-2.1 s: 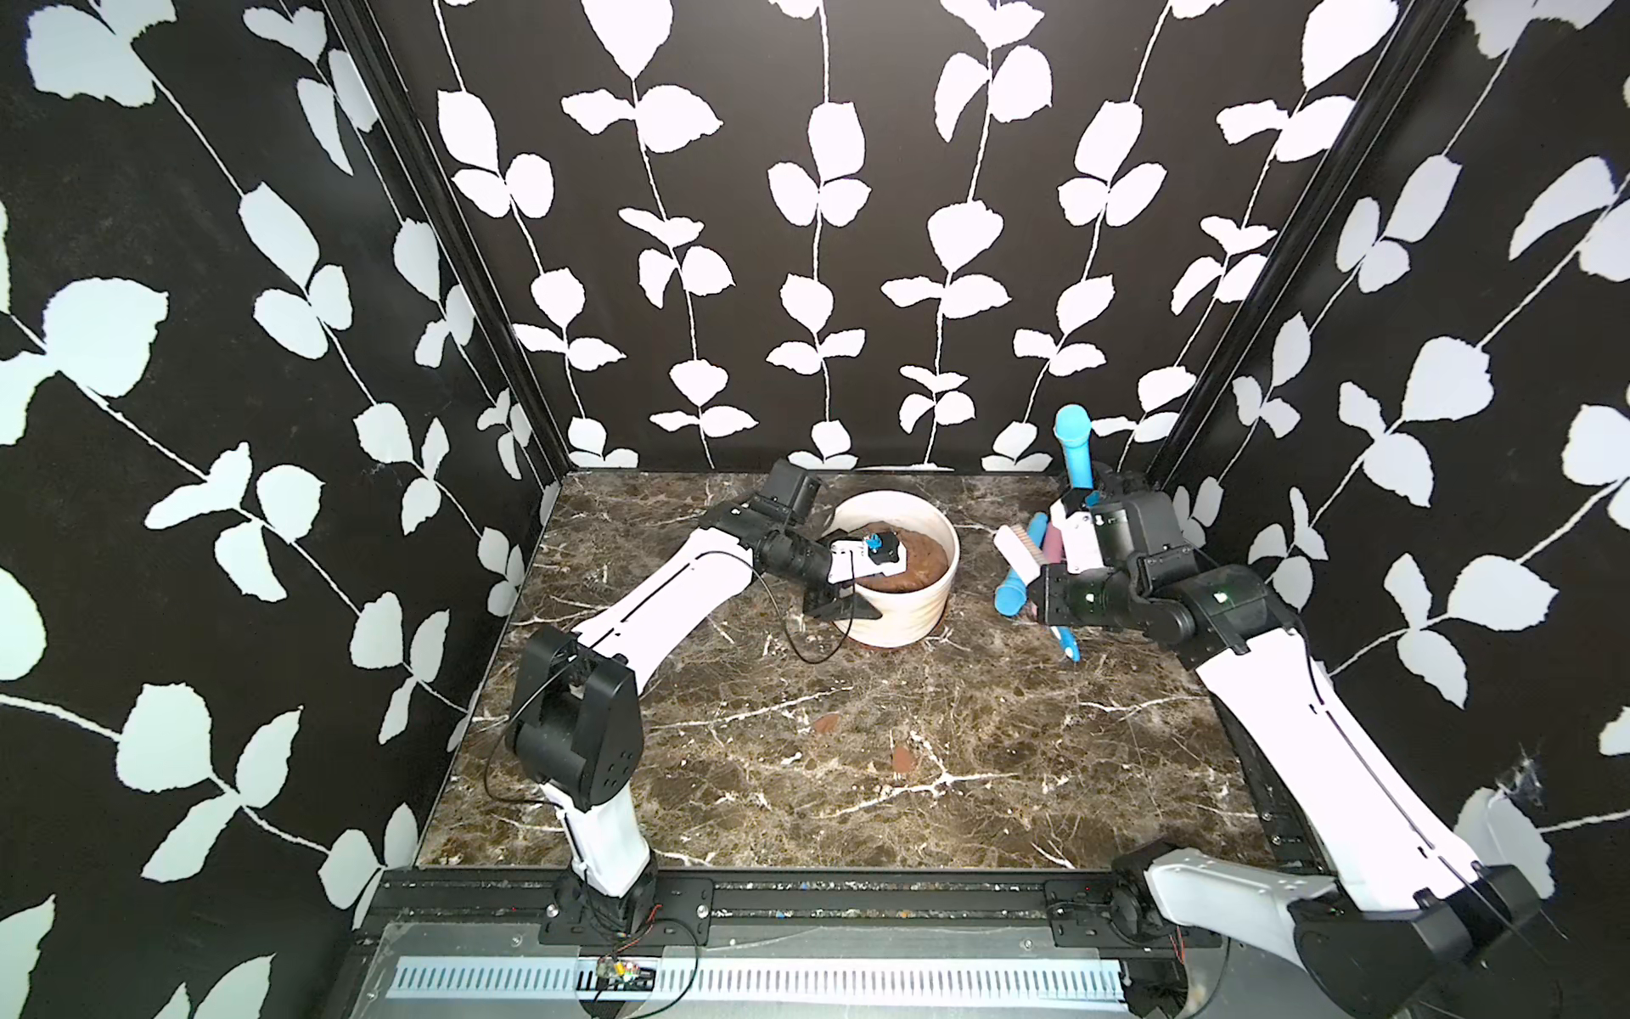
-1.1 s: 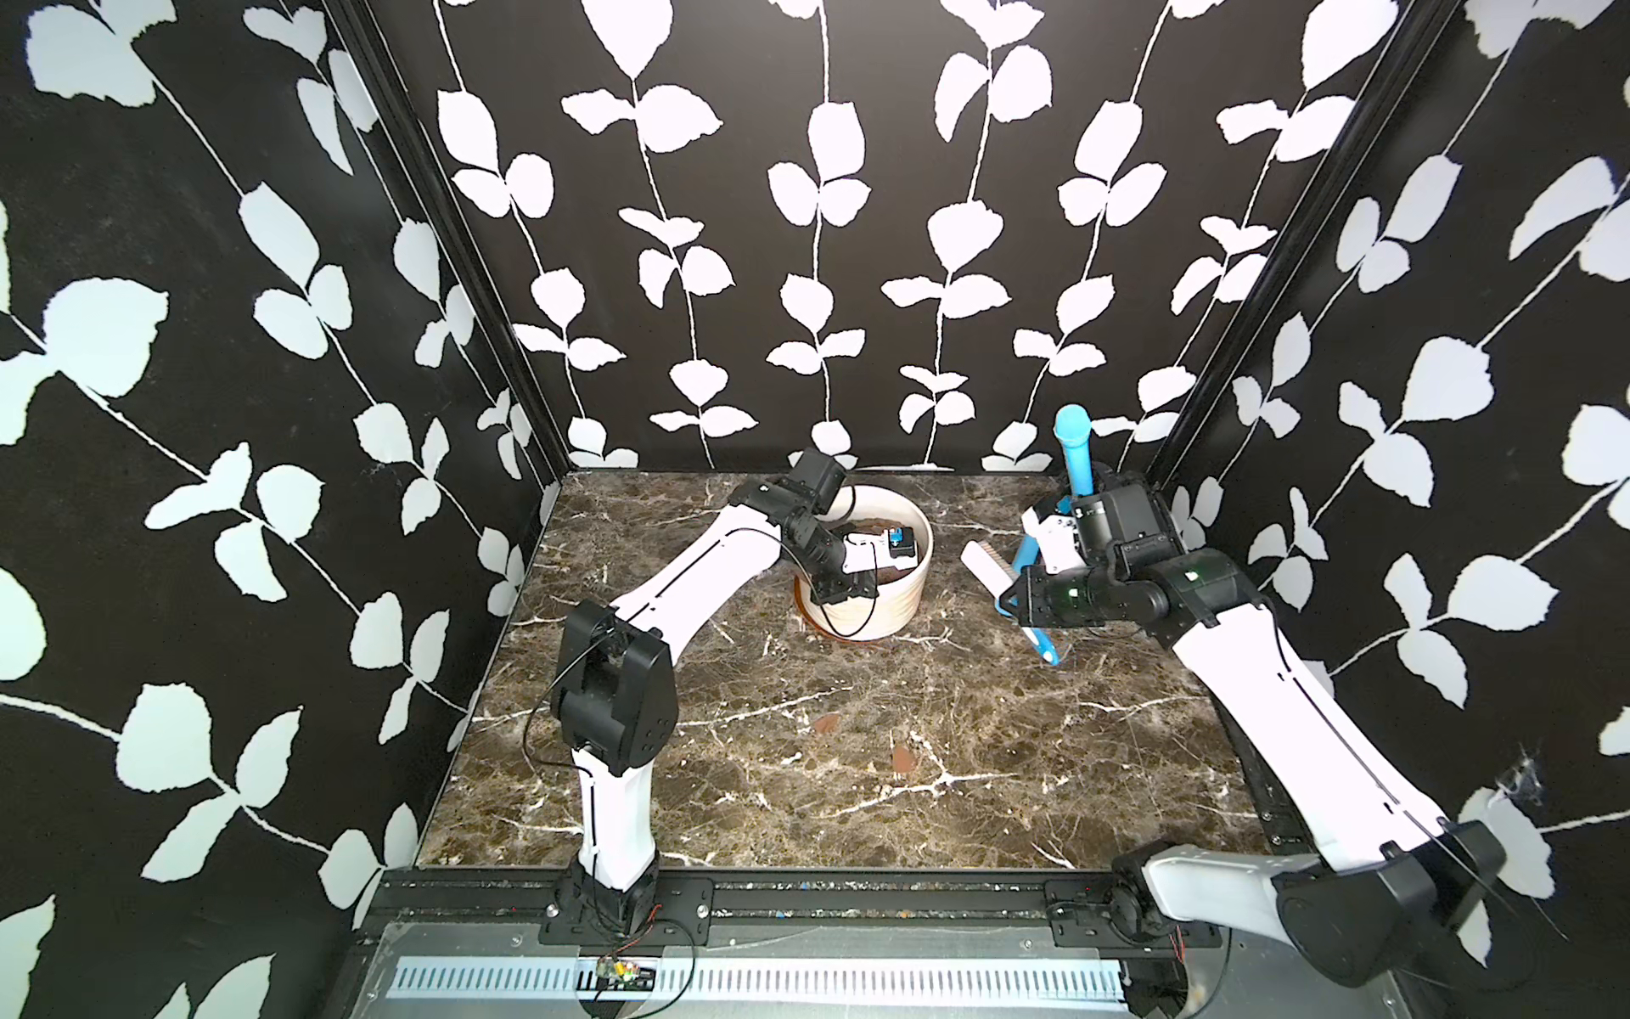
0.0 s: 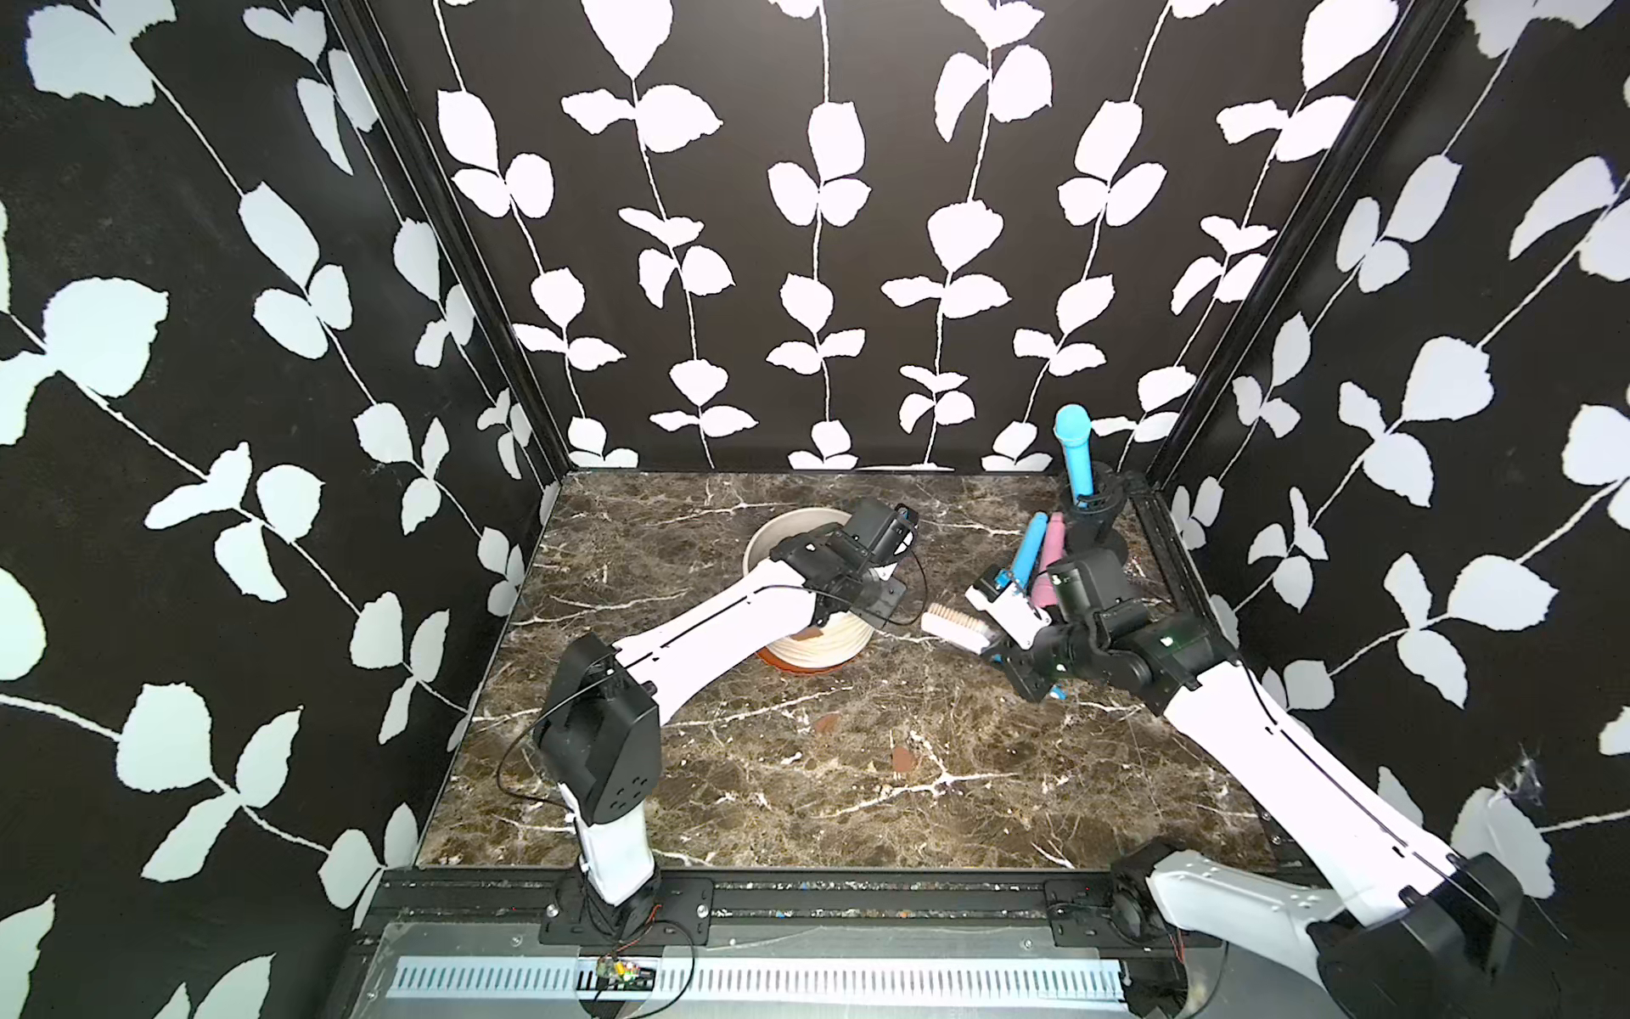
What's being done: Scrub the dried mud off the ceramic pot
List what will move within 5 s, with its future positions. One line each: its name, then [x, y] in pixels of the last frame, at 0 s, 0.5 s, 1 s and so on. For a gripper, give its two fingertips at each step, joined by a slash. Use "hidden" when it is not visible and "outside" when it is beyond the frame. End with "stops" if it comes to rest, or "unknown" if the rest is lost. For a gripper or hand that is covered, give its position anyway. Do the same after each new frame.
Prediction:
white ceramic pot with soil: [812, 586] [820, 580] [828, 574] [835, 568] [837, 569] [839, 570] [840, 571] [820, 573] [800, 576] [779, 581] [782, 581]
scrub brush with blue handle: [993, 655] [958, 646] [922, 638] [886, 629] [908, 636] [930, 643] [953, 650] [950, 660] [948, 670] [930, 667] [871, 645]
left gripper: [894, 619]/[881, 606] [848, 609]/[836, 594] [802, 599]/[791, 583] [756, 588]/[746, 571] [786, 599]/[776, 581] [816, 609]/[806, 591] [846, 619]/[835, 601] [852, 616]/[838, 601] [858, 614]/[840, 601] [861, 583]/[838, 578] [825, 573]/[805, 571]
right gripper: [991, 662]/[1003, 650] [955, 654]/[968, 641] [919, 645]/[932, 633] [884, 637]/[896, 624] [909, 646]/[921, 633] [935, 656]/[946, 641] [960, 665]/[970, 650] [954, 673]/[964, 657] [948, 680]/[958, 665] [927, 678]/[937, 662] [874, 655]/[884, 639]

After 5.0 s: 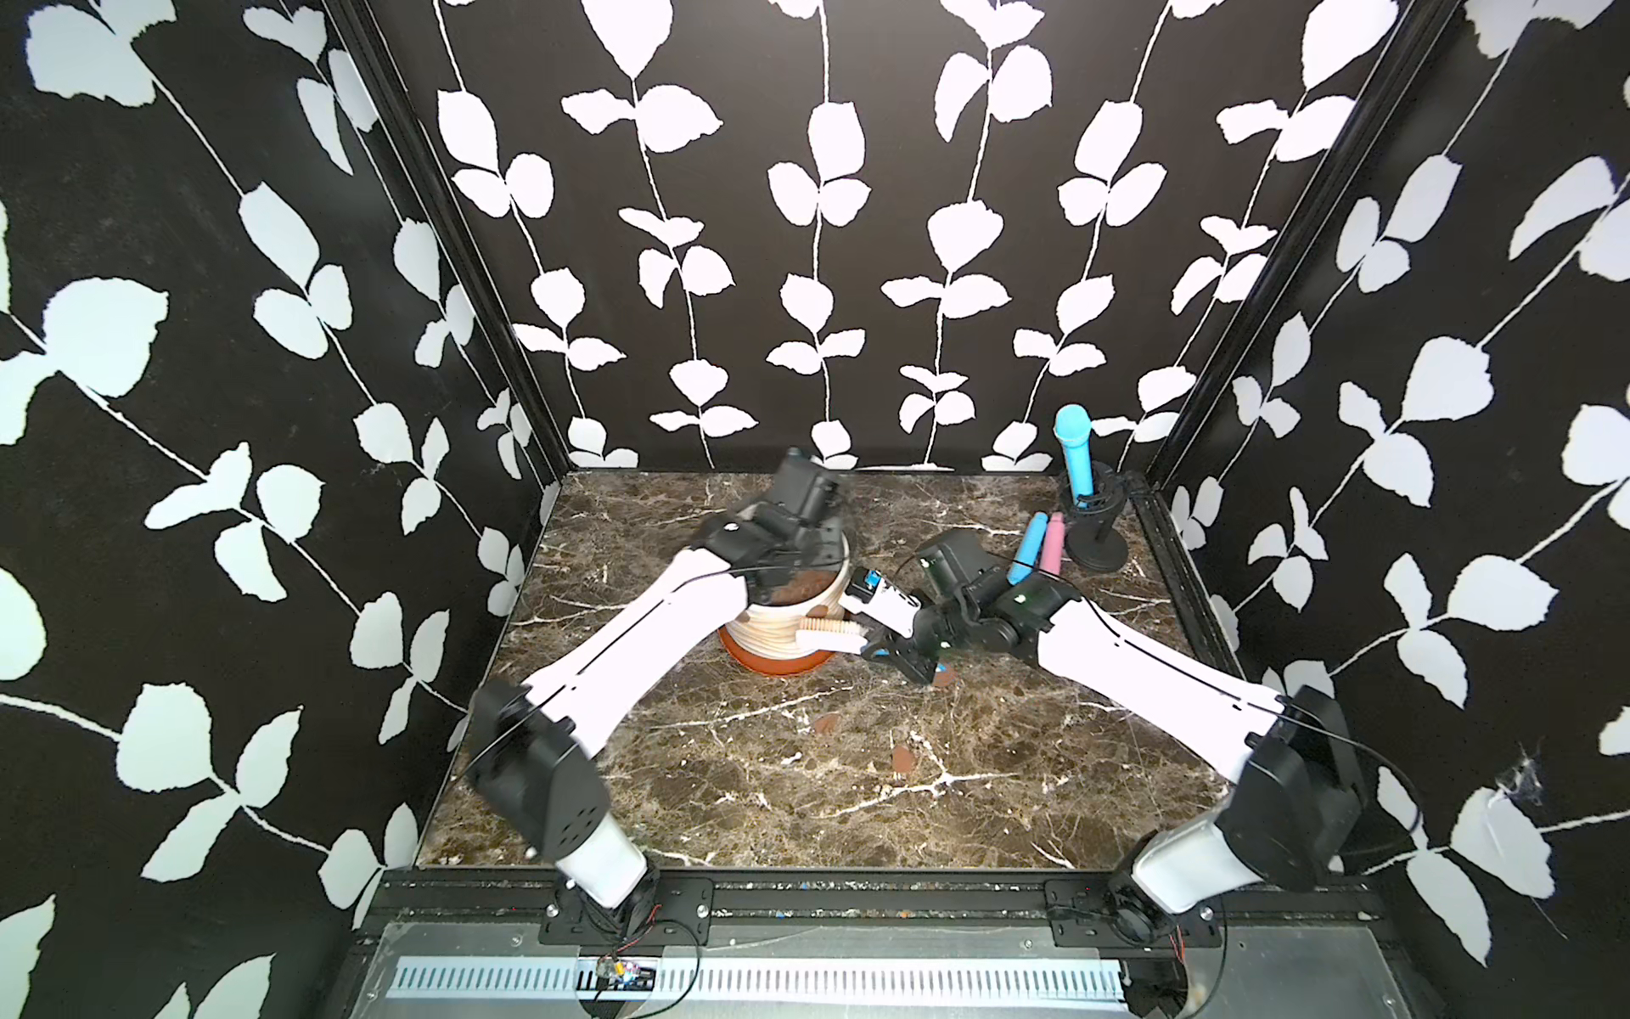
white ceramic pot with soil: [782, 581] [782, 581] [782, 581] [782, 581] [782, 581] [782, 581] [782, 581] [782, 581] [780, 581] [766, 584] [750, 588]
scrub brush with blue handle: [871, 645] [881, 646] [903, 651] [933, 650] [928, 649] [894, 673] [894, 660] [935, 670] [937, 640] [921, 643] [901, 655]
left gripper: [825, 573]/[805, 571] [753, 583]/[759, 577] [714, 587]/[736, 579] [717, 586]/[742, 577] [715, 585]/[738, 578] [713, 583]/[736, 576] [713, 583]/[736, 576] [713, 583]/[736, 576] [715, 562]/[738, 565] [705, 578]/[726, 575] [691, 604]/[711, 591]
right gripper: [874, 655]/[884, 639] [880, 655]/[890, 641] [900, 659]/[910, 646] [930, 658]/[941, 645] [923, 657]/[936, 644] [889, 680]/[902, 667] [886, 665]/[899, 652] [930, 675]/[942, 662] [932, 647]/[944, 635] [917, 652]/[929, 638] [898, 665]/[908, 650]

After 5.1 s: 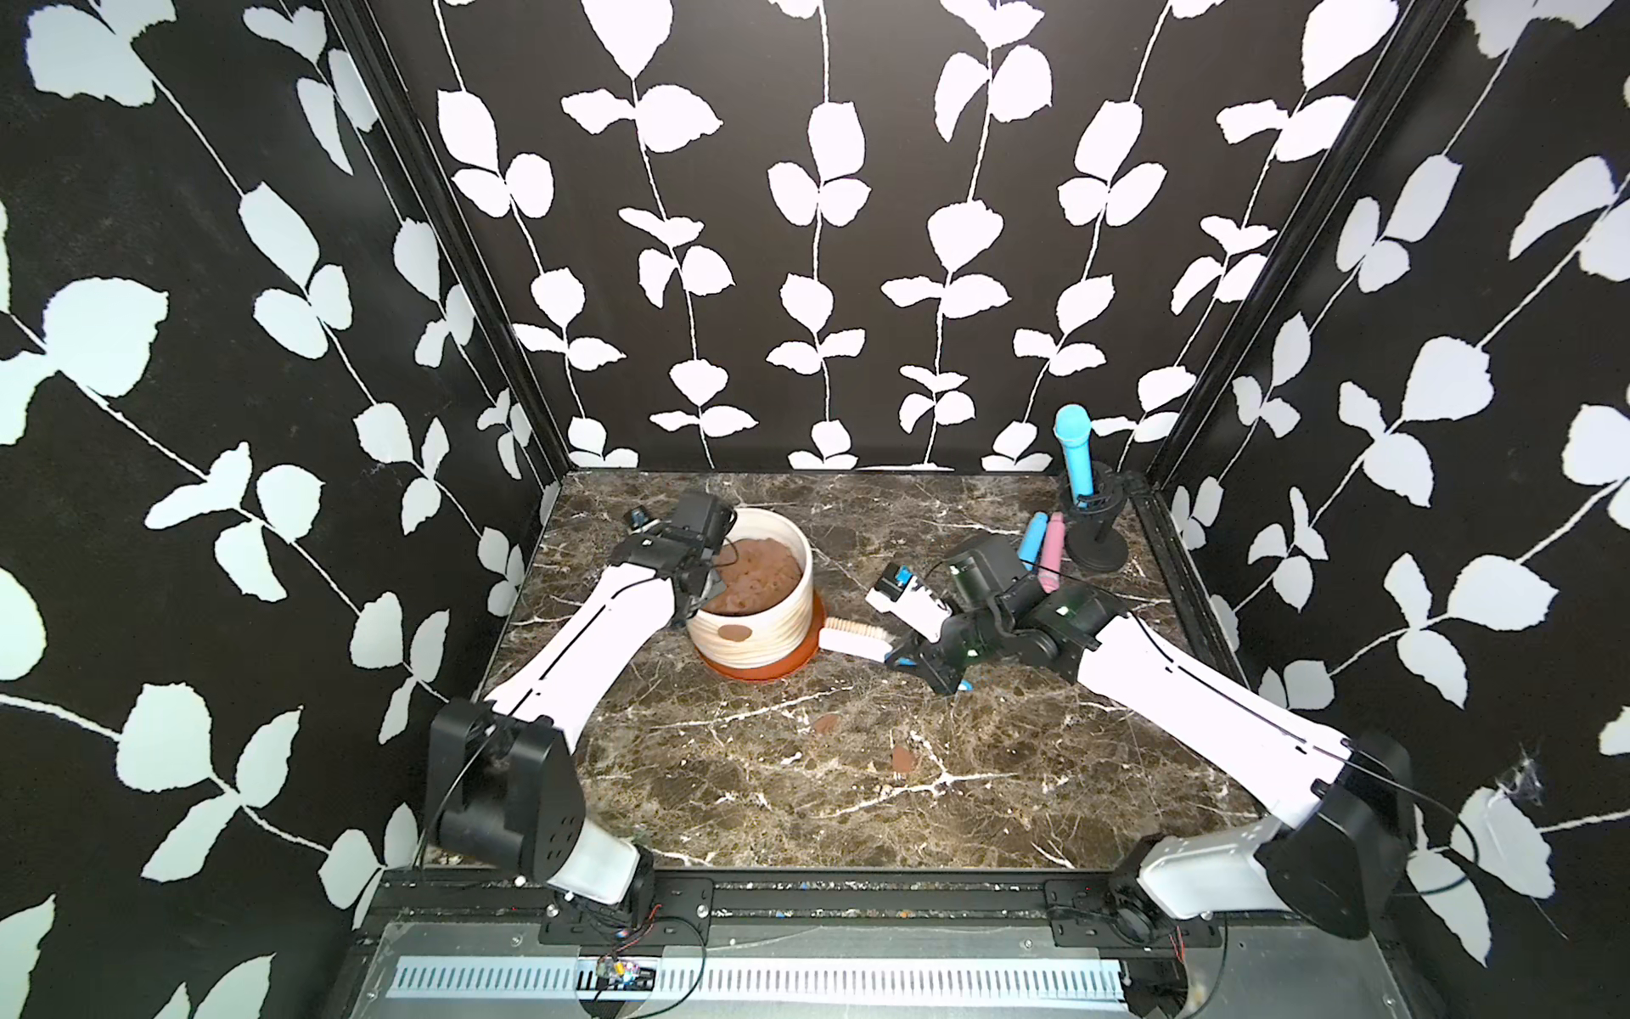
white ceramic pot with soil: [746, 588] [733, 604] [723, 616] stops
scrub brush with blue handle: [896, 657] [865, 670] [829, 682] [789, 687] [826, 684] [857, 689] [851, 680] [855, 676] [886, 667] [886, 654] [905, 645]
dried mud patch: [733, 632] [742, 645] [750, 654] [754, 652] [753, 653] [751, 655] hidden hidden [874, 708] stops
left gripper: [688, 609]/[708, 594] [685, 641]/[702, 625] [675, 660]/[692, 643] [645, 628]/[669, 618] [649, 623]/[675, 612] [650, 630]/[675, 617] [651, 632]/[676, 618] [652, 634]/[677, 619] [652, 631]/[679, 614] [689, 602]/[701, 581] [744, 603]/[738, 587]
right gripper: [894, 667]/[904, 652] [866, 680]/[874, 665] [831, 691]/[838, 676] [789, 694]/[797, 679] [823, 692]/[833, 677] [854, 696]/[864, 681] [847, 687]/[857, 672] [850, 684]/[860, 668] [882, 677]/[892, 661] [885, 664]/[895, 649] [904, 655]/[914, 639]

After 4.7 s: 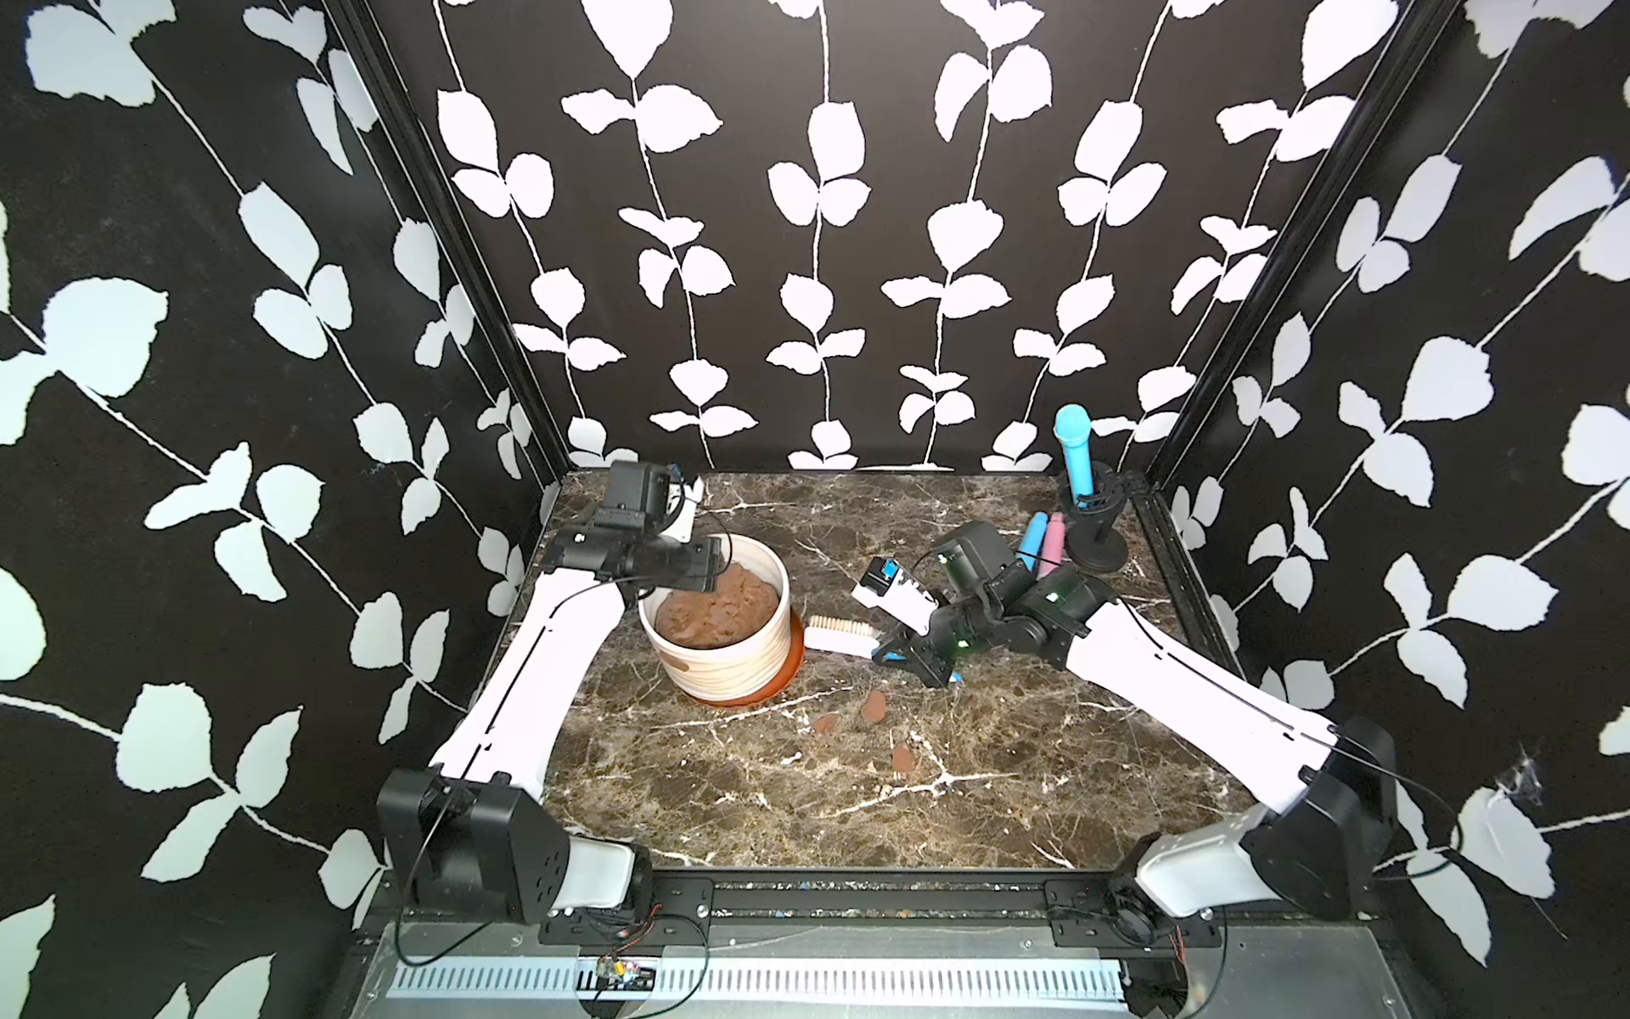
scrub brush with blue handle: [881, 652] [921, 639] [938, 638] [940, 645] [884, 678] [787, 690] [817, 693] [847, 695] [932, 629] [1034, 673] [1024, 716]
dried mud patch: [675, 662] [675, 662] [685, 658] [703, 650] [733, 665] [739, 662] [774, 657] [810, 651] stops
left gripper: [713, 583]/[716, 560] [764, 616]/[752, 604] [793, 619]/[774, 612] [807, 601]/[787, 596] [772, 594]/[751, 591] [705, 588]/[713, 576] [680, 615]/[693, 600] [654, 642]/[674, 624] [639, 624]/[665, 609] [619, 688]/[639, 662] [642, 695]/[660, 675]
right gripper: [881, 662]/[891, 647] [919, 650]/[930, 634] [935, 647]/[945, 632] [935, 652]/[945, 637] [884, 688]/[891, 673] [790, 698]/[795, 683] [818, 700]/[825, 685] [847, 703]/[855, 687] [930, 637]/[942, 622] [1024, 680]/[1044, 678] [1014, 711]/[1034, 711]

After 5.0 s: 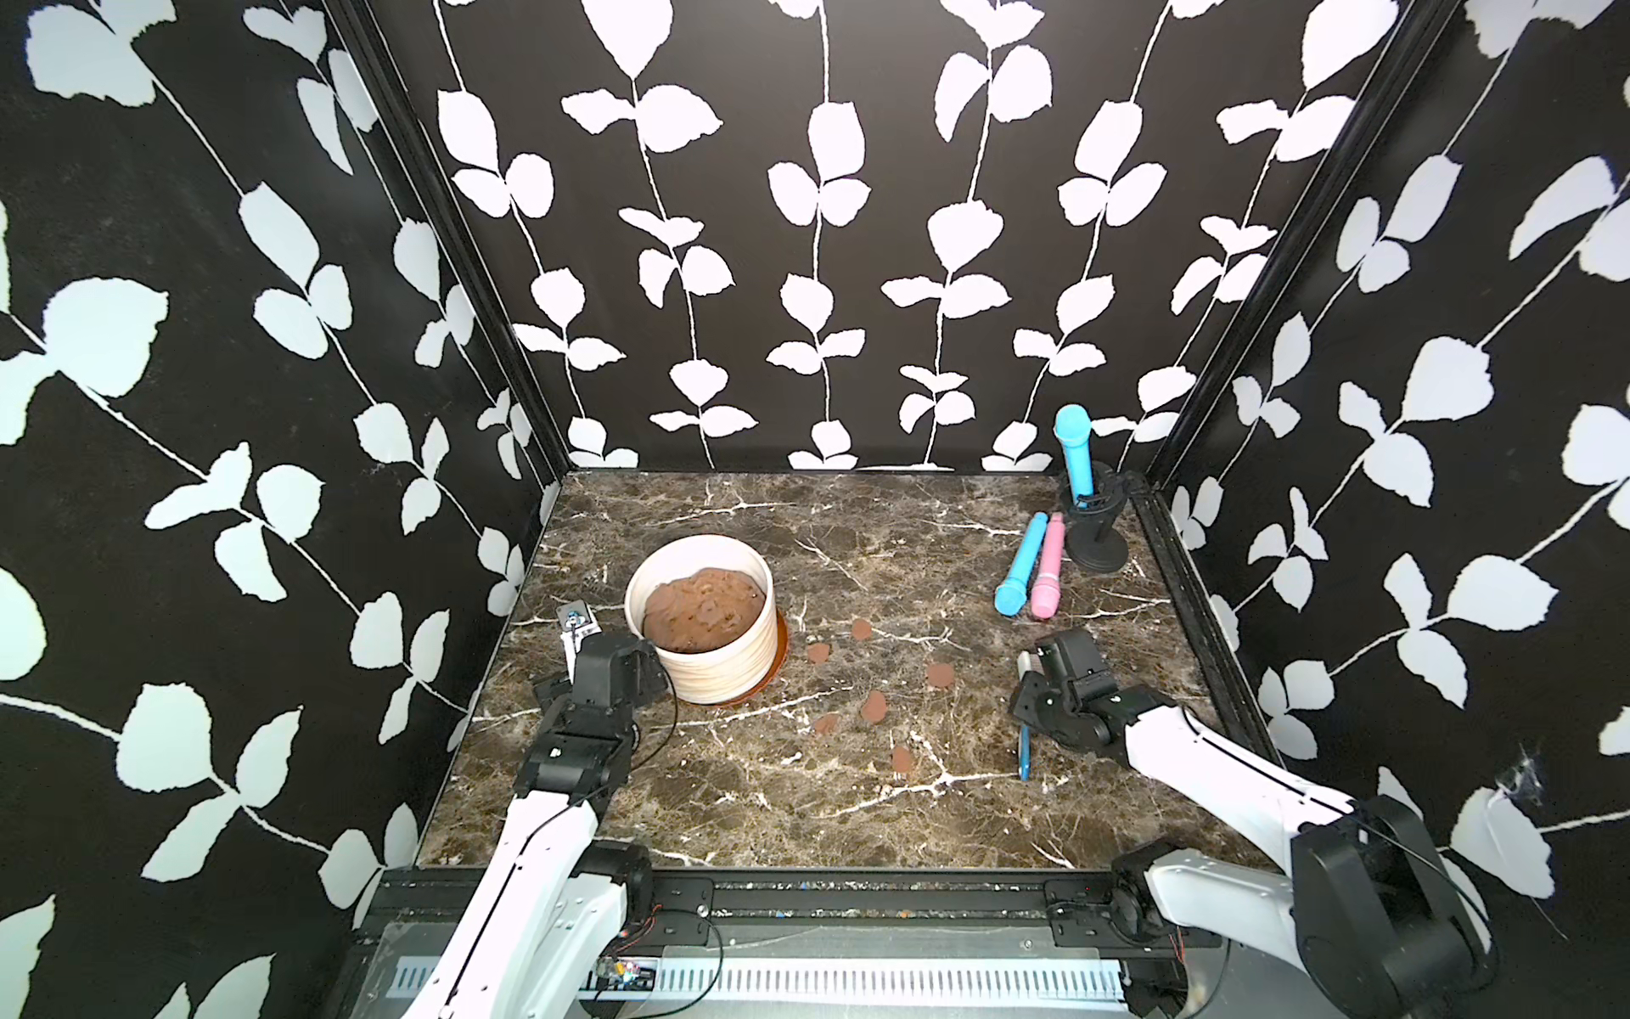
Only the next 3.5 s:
white ceramic pot with soil: [703, 619] [728, 601] [774, 566] [783, 561] [791, 557] stops
terracotta saucer: [726, 650] [744, 632] [787, 601] [795, 597] [802, 593] stops
left gripper: [642, 695]/[660, 675] [662, 683]/[683, 662] [703, 634]/[723, 616] [693, 641]/[715, 628] [683, 648]/[706, 639] stops
right gripper: [1014, 711]/[1034, 711] [1009, 683]/[1031, 690] [1003, 665]/[1029, 675] [1018, 661]/[1043, 668] [1032, 656]/[1058, 662] [1047, 652]/[1072, 655] stops

